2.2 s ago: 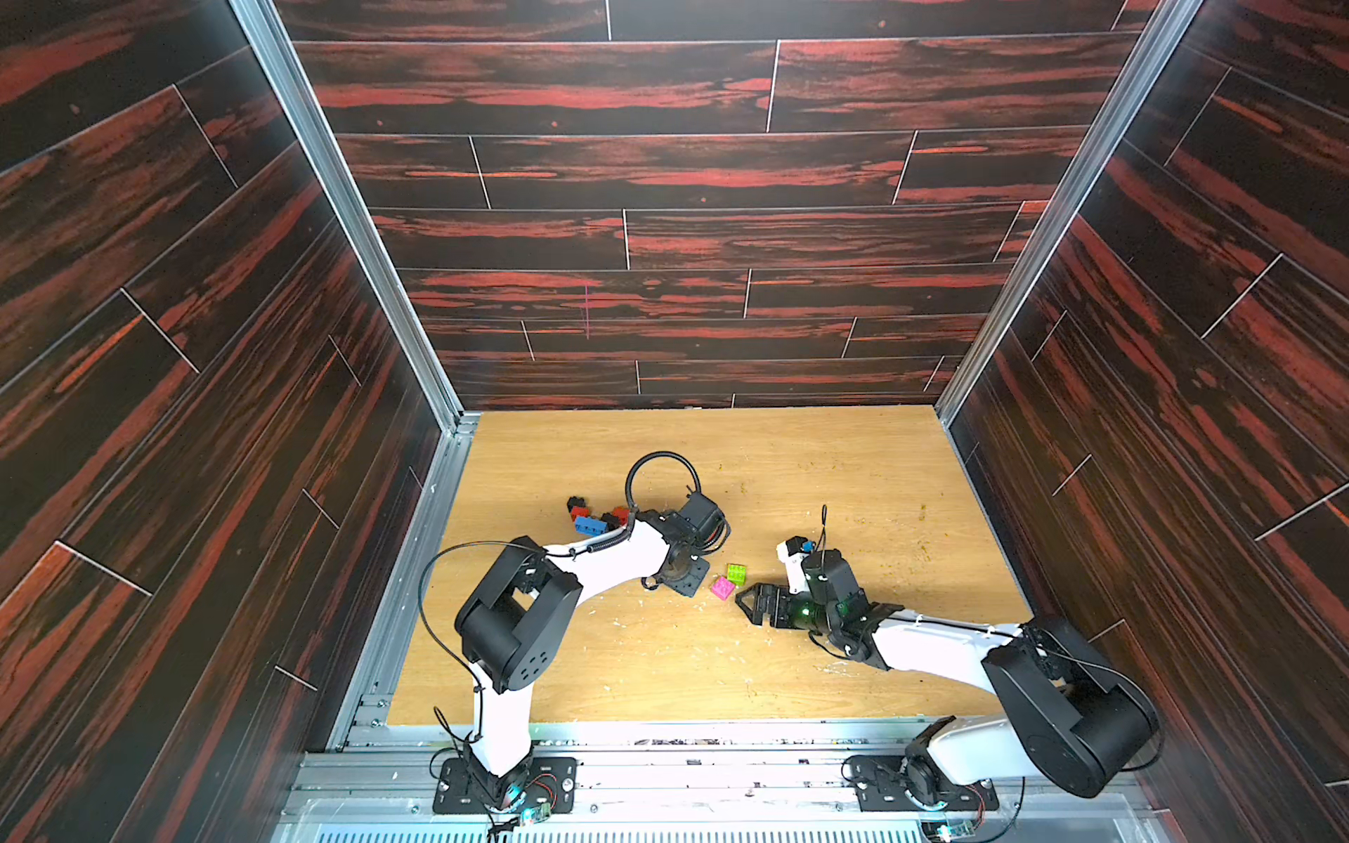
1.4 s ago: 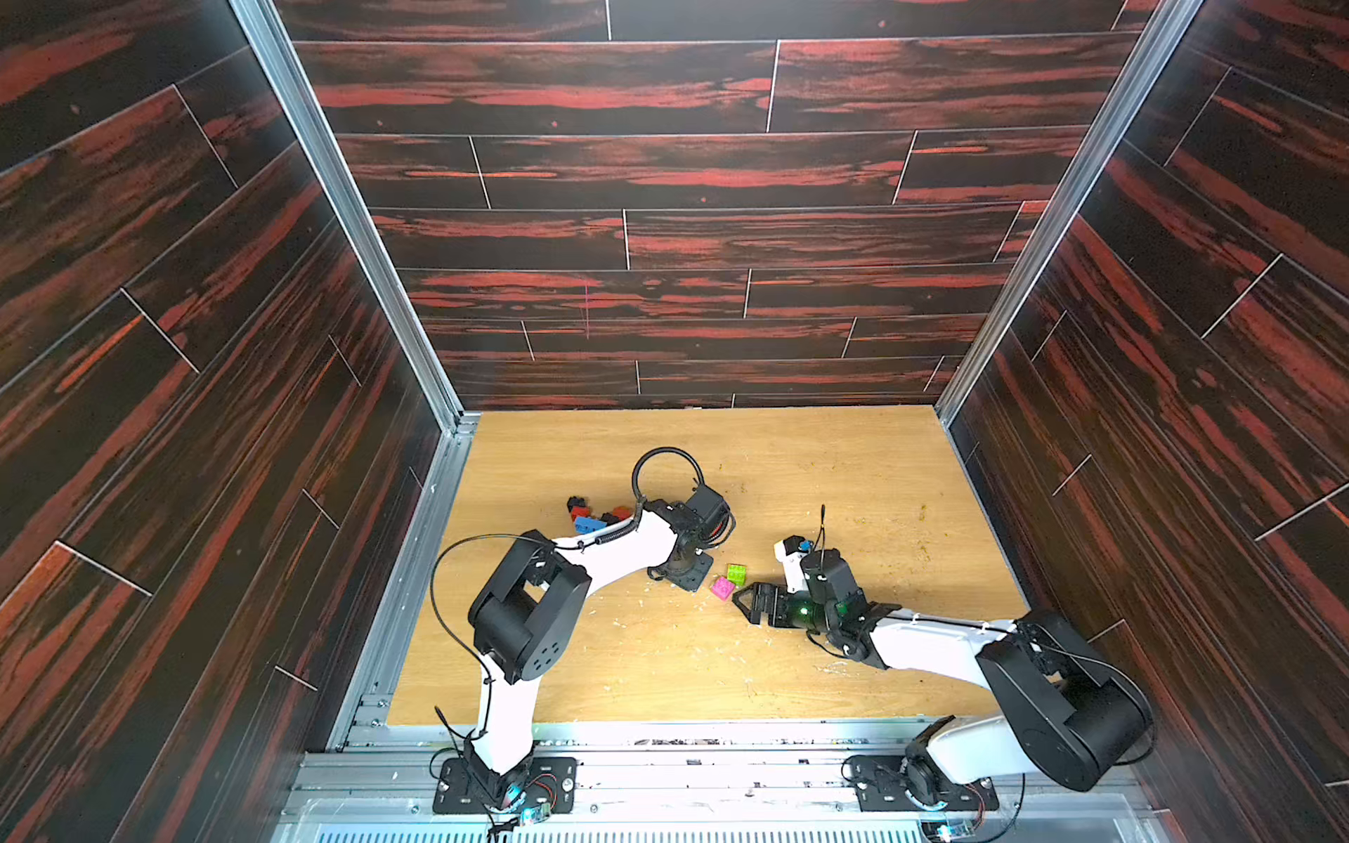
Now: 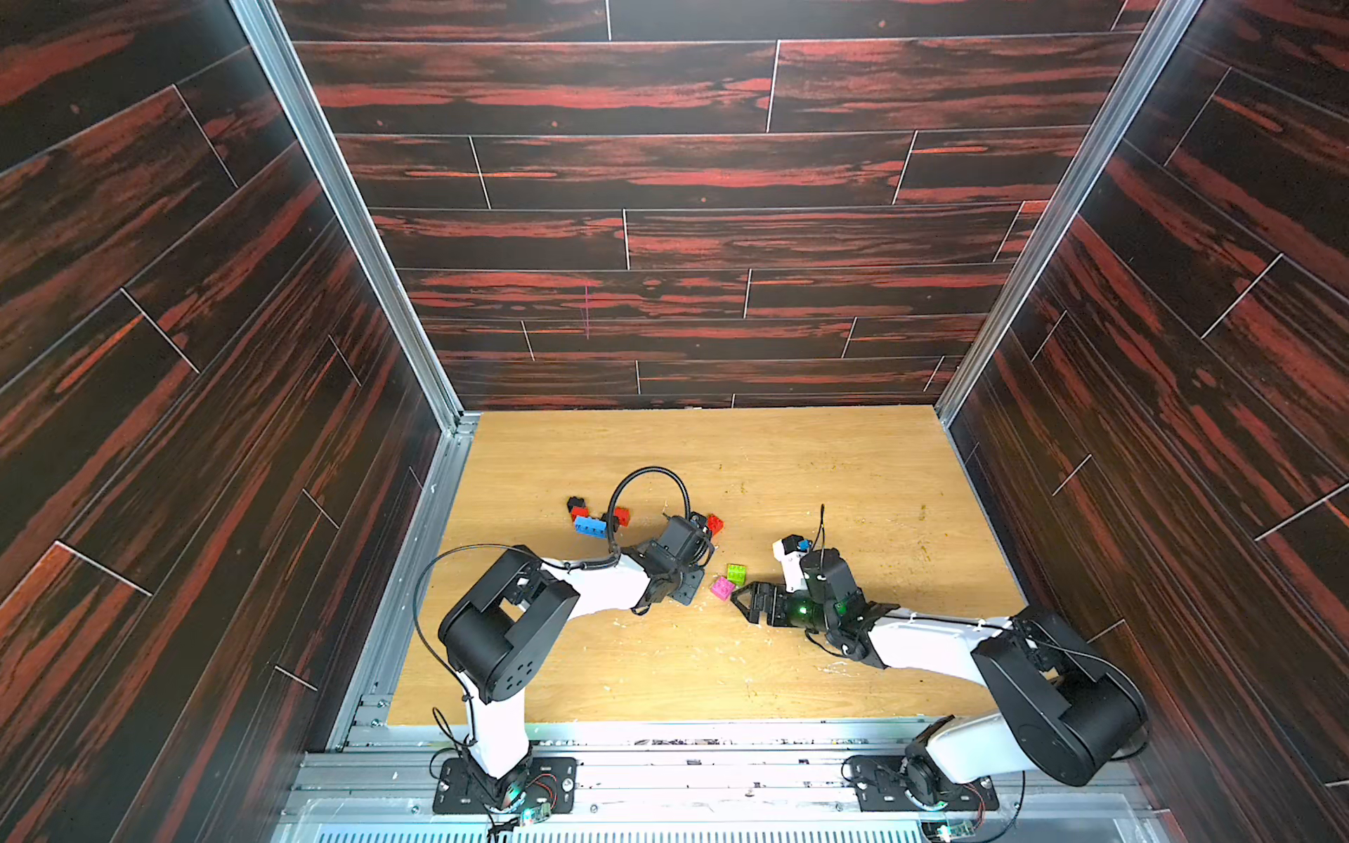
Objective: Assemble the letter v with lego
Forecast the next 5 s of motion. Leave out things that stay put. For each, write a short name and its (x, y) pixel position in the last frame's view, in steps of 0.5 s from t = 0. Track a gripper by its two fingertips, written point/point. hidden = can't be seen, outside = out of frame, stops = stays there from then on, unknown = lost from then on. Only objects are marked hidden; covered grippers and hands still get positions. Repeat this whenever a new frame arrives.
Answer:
left gripper: (681, 561)/(700, 571) (682, 561)/(701, 571) (688, 543)/(707, 553) (692, 530)/(711, 540) (693, 531)/(712, 542) (691, 531)/(710, 542) (690, 532)/(709, 543) (683, 539)/(702, 550) (672, 550)/(691, 561) (660, 565)/(679, 575) (650, 578)/(669, 588)

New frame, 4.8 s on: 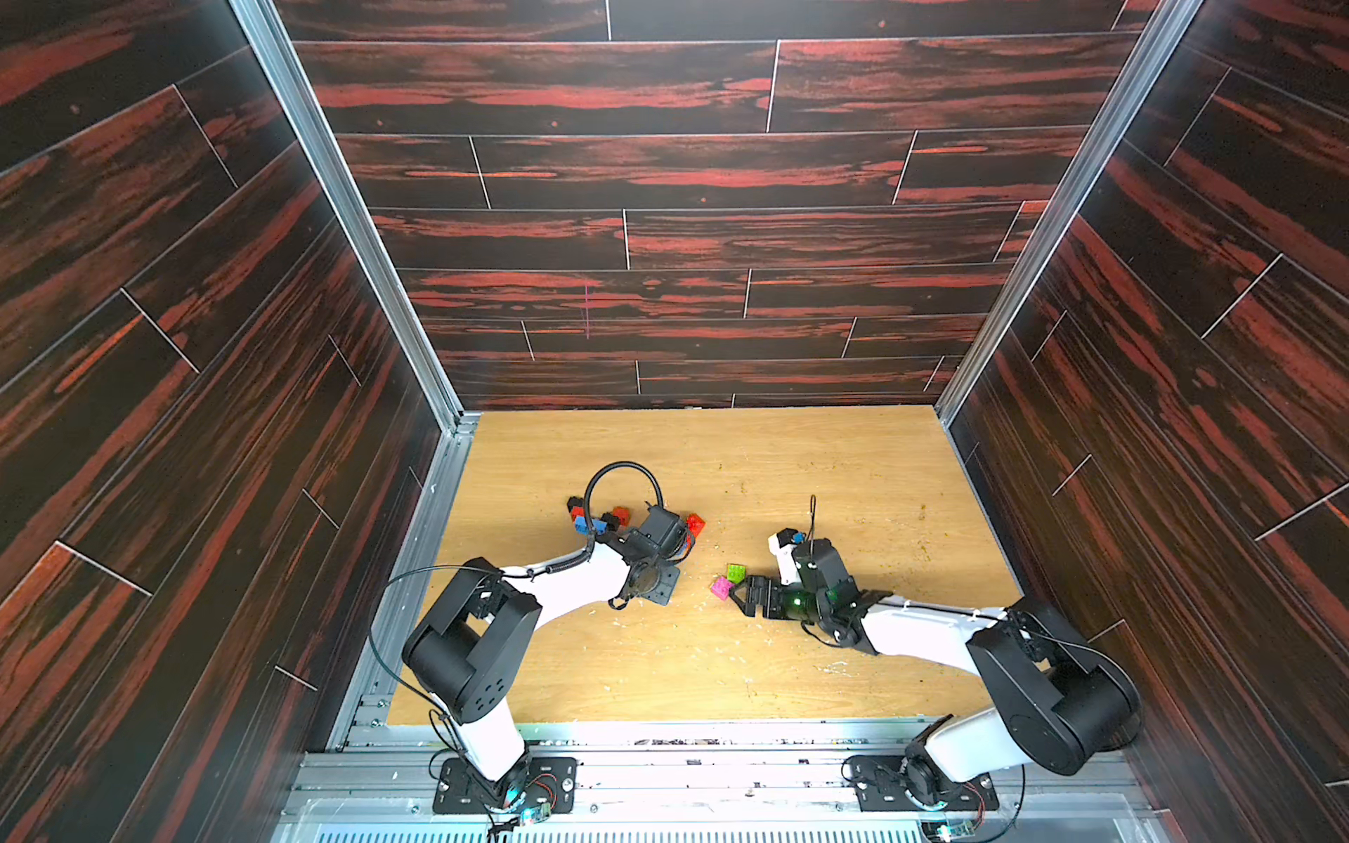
left gripper: (653, 573)/(672, 584) (645, 586)/(664, 594) (641, 590)/(661, 598) (643, 589)/(664, 597) (637, 600)/(660, 609) (625, 626)/(647, 634) (626, 621)/(649, 629) (632, 603)/(654, 610) (647, 577)/(668, 584) (667, 556)/(685, 566) (679, 545)/(696, 556)
right gripper: (731, 590)/(742, 611) (726, 571)/(735, 592) (719, 557)/(729, 578) (719, 558)/(729, 580) (719, 558)/(729, 579) (721, 556)/(729, 577) (718, 549)/(726, 570) (709, 530)/(716, 551) (696, 513)/(703, 534) stops

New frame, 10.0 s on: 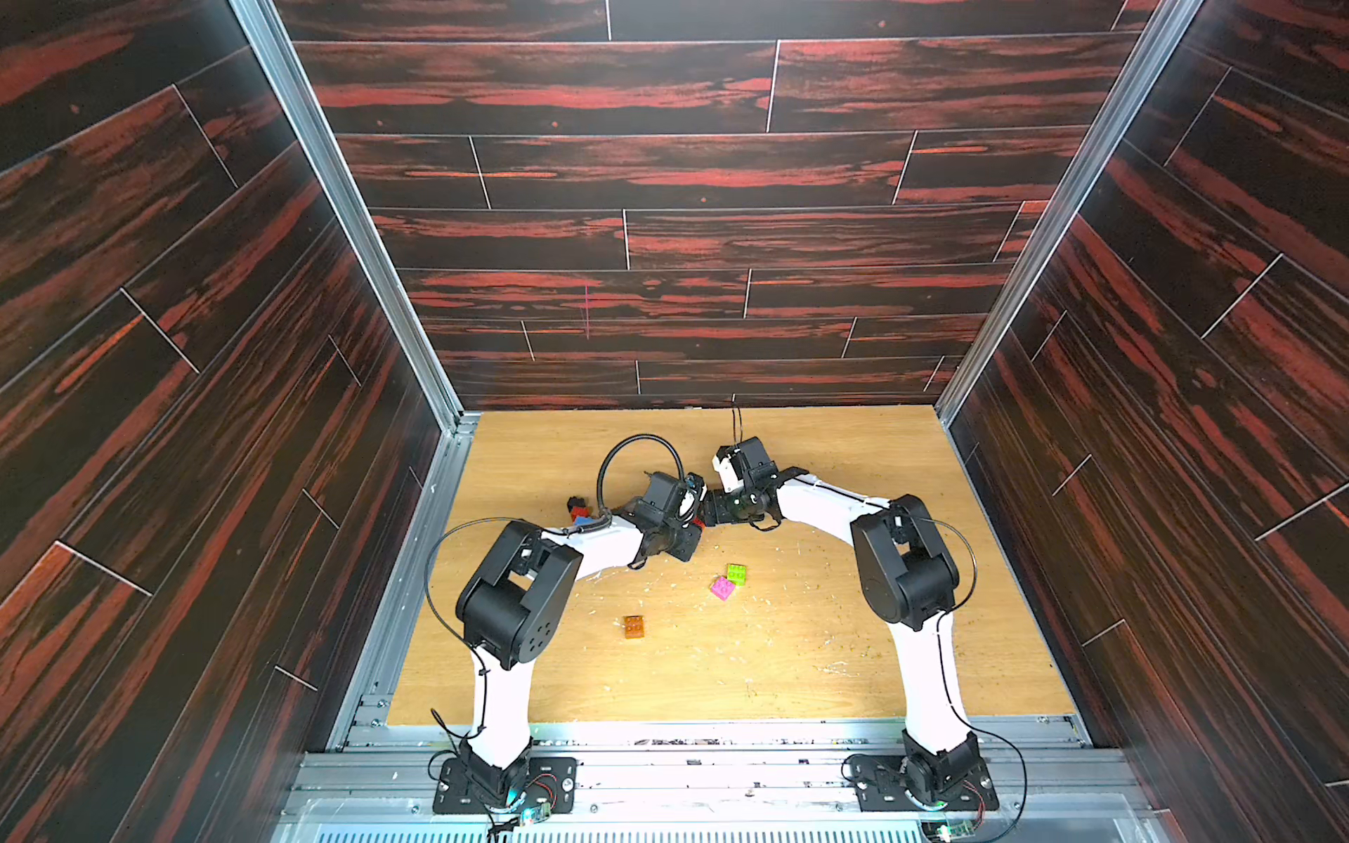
small orange lego brick: (632, 626) (632, 626) (632, 626) (632, 626) hidden hidden hidden hidden hidden (658, 580) hidden
left gripper: (683, 523)/(700, 533) (679, 521)/(696, 531) (681, 518)/(698, 529) (644, 544)/(663, 550) (626, 602)/(647, 606) (622, 620)/(643, 622) (628, 627)/(649, 629) (640, 622)/(661, 626) (652, 602)/(672, 610) (653, 571)/(672, 584) (647, 574)/(666, 584)
right gripper: (698, 504)/(706, 525) (698, 504)/(704, 523) (698, 504)/(704, 523) (705, 517)/(711, 538) (712, 524)/(719, 545) (706, 544)/(717, 565) stops

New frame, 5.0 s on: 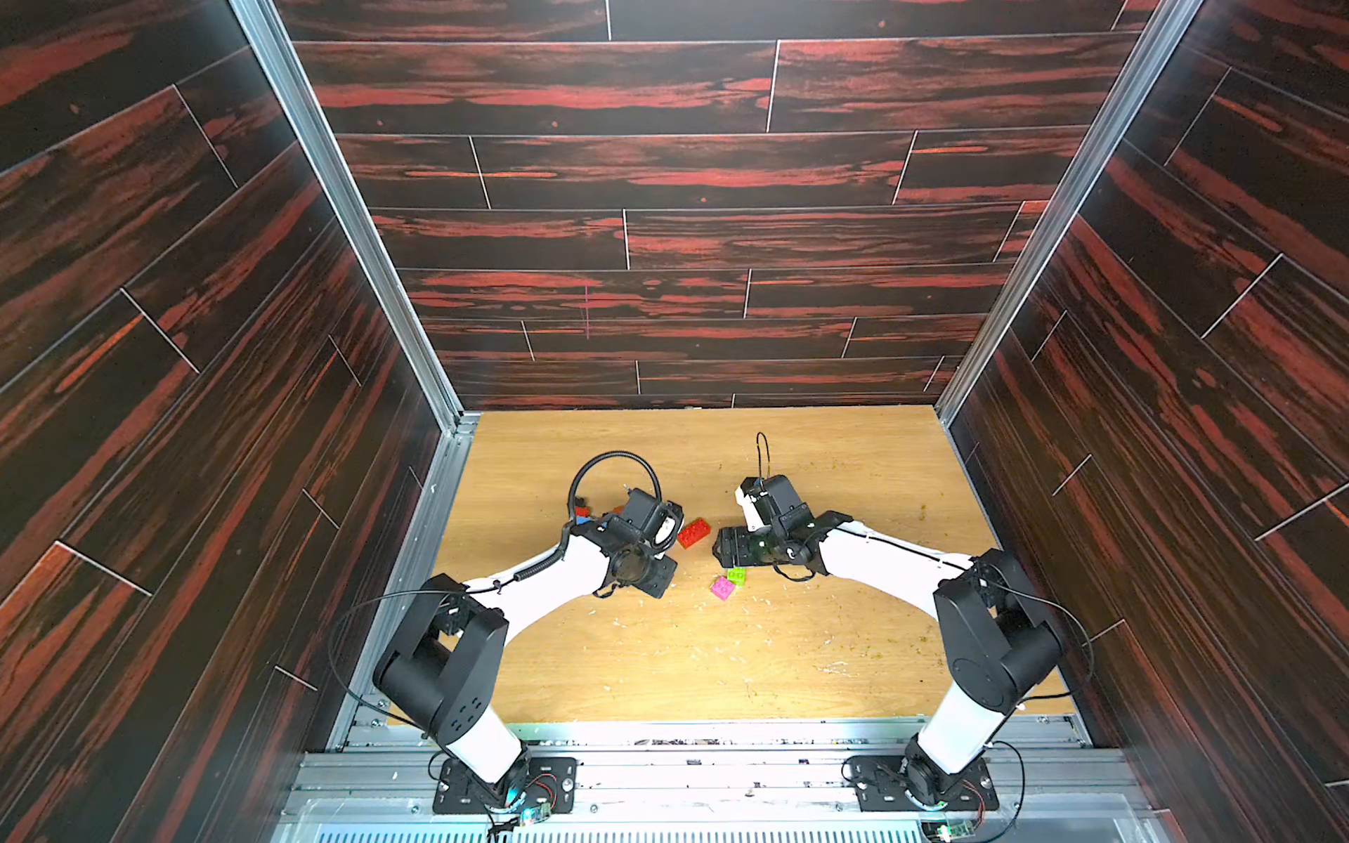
left gripper: (647, 573)/(666, 584) (649, 577)/(668, 588) (649, 573)/(668, 583) (647, 573)/(666, 584) (649, 570)/(668, 580) (653, 561)/(672, 572) (666, 557)/(685, 568) (681, 561)/(700, 572) (681, 562)/(700, 573) stops
right gripper: (715, 542)/(721, 565) (715, 544)/(721, 567) (713, 545)/(721, 568) (712, 546)/(721, 569) (713, 546)/(721, 569) (714, 546)/(721, 569) (735, 542)/(744, 565) (733, 544)/(744, 567) (731, 546)/(744, 569) (734, 545)/(747, 568) (746, 542)/(757, 563)

